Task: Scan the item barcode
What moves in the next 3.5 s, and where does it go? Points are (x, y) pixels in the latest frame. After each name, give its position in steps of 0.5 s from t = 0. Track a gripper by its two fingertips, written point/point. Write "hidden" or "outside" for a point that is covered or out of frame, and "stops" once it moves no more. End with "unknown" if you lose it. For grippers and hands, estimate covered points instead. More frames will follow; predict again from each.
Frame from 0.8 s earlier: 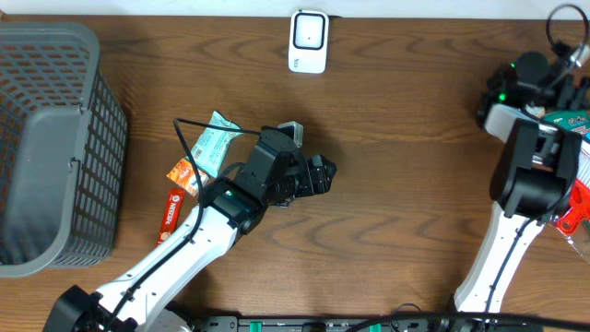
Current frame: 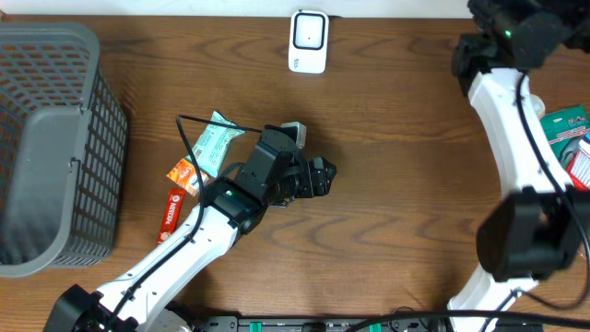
robot's left gripper: (305, 170)/(336, 170) (305, 169)/(336, 171) (300, 166)/(331, 167) (287, 157)/(319, 159) (237, 134)/(269, 133) (219, 147)/(251, 157) (209, 152)/(240, 165) (204, 142)/(235, 154)
robot's right gripper: outside outside outside (503, 30)/(561, 27) (439, 64)/(475, 63) (410, 114)/(443, 116) (371, 151)/(403, 153) (340, 160)/(373, 157)

